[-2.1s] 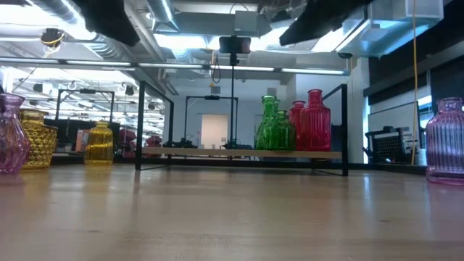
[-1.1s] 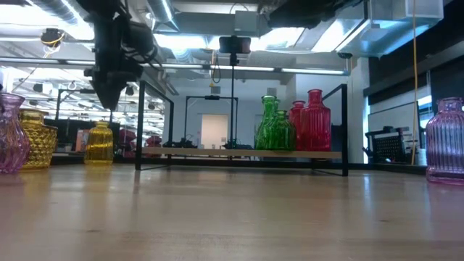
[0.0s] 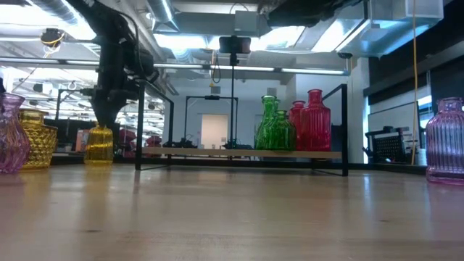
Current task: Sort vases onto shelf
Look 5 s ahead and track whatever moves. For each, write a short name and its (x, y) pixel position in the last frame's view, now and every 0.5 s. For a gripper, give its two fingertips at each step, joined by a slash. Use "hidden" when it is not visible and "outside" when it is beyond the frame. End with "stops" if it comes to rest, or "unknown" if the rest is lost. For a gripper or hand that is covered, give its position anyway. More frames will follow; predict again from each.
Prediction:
yellow ribbed glass vase: (99, 144) (102, 130) (105, 116) (121, 106) (146, 99) (171, 93) (183, 113) (185, 138) stops
robot's left gripper: (104, 126)/(111, 128) (105, 131)/(107, 132) (108, 114)/(109, 114) (123, 67)/(125, 67) (156, 37)/(157, 35) (175, 46)/(174, 44) (182, 101)/(180, 100) (190, 114)/(187, 112) (194, 104)/(191, 102) (193, 76)/(189, 74) (194, 91)/(190, 87)

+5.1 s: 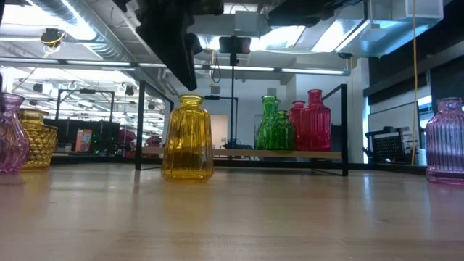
yellow ribbed glass vase: (188, 138) (189, 139) (192, 139) (199, 132) (213, 106) (221, 99) (226, 103) (233, 121) (238, 128) stops
robot's left gripper: (196, 92)/(191, 88) (195, 100)/(191, 98) (198, 109)/(197, 108) (201, 105)/(201, 105) (214, 72)/(214, 72) (228, 57)/(228, 57) (226, 81)/(226, 81) (235, 102)/(235, 102) (241, 104)/(241, 104) (242, 108)/(242, 108) (243, 110)/(245, 110)
robot's right gripper: (269, 18)/(268, 23) (269, 19)/(268, 24) (269, 19)/(268, 24) (269, 19)/(268, 24) (277, 15)/(276, 20) (294, 16)/(292, 24) stops

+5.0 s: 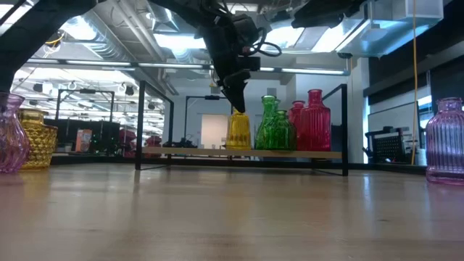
yellow diamond-textured glass vase: (33, 141) (33, 141) (33, 141) (33, 141) (33, 141) (33, 141) (33, 141) (33, 141) (38, 137) (51, 129) (65, 120)
robot's left gripper: (243, 110)/(245, 110) (239, 87)/(240, 88) (200, 14)/(201, 10) outside outside (56, 30)/(57, 24) (37, 69)/(38, 67) (42, 105)/(44, 105) (41, 117)/(43, 119) (41, 125)/(41, 125) (54, 116)/(54, 116)

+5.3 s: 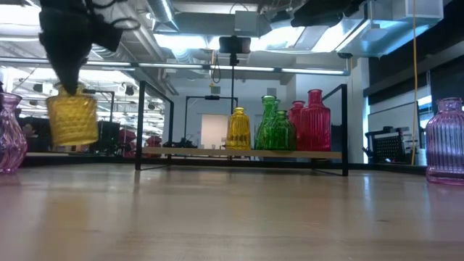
yellow diamond-textured glass vase: (72, 115) (107, 100) (143, 114) (181, 112) (207, 103) (214, 101) (219, 106) (228, 110) (234, 122) (238, 128) (239, 130)
robot's left gripper: (74, 98)/(74, 97) (108, 77)/(107, 76) (144, 92)/(142, 90) (182, 110)/(180, 109) (217, 79)/(216, 78) (211, 86)/(211, 85) (218, 86)/(219, 85) (230, 93)/(231, 92) (233, 105)/(234, 105) (238, 112)/(239, 112) (243, 111)/(244, 111)

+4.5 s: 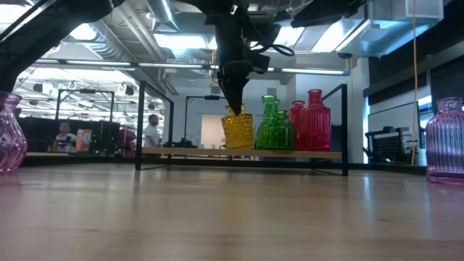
robot's left gripper: (238, 112)/(239, 112) (243, 111)/(244, 111) (242, 109)/(244, 110) (243, 104)/(245, 106) (231, 48)/(233, 46) (192, 3)/outside outside (4, 4)/outside outside outside outside
robot's right gripper: (294, 21)/(292, 26) (294, 21)/(292, 26) (294, 22)/(292, 26) (294, 21)/(292, 26) (291, 27)/(289, 31) (290, 19)/(287, 25) (290, 17)/(287, 23) (289, 16)/(286, 22) (282, 7)/(279, 12) (274, 3)/(272, 7) (274, 3)/(271, 7)

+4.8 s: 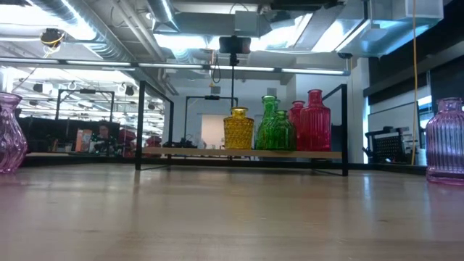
yellow cylindrical glass vase: hidden hidden hidden hidden hidden hidden hidden hidden (59, 49) (150, 51) (200, 73)
robot's left gripper: outside outside outside outside outside outside outside outside (34, 34)/(32, 31) (150, 36)/(149, 34) (197, 57)/(197, 57)
robot's right gripper: (274, 3)/(271, 7) (274, 3)/(271, 7) (274, 3)/(272, 7) (274, 3)/(271, 7) (274, 3)/(271, 7) (274, 3)/(271, 7) (273, 2)/(271, 6) (273, 2)/(271, 6) (275, 5)/(273, 11) (284, 6)/(282, 11) (291, 29)/(291, 31)

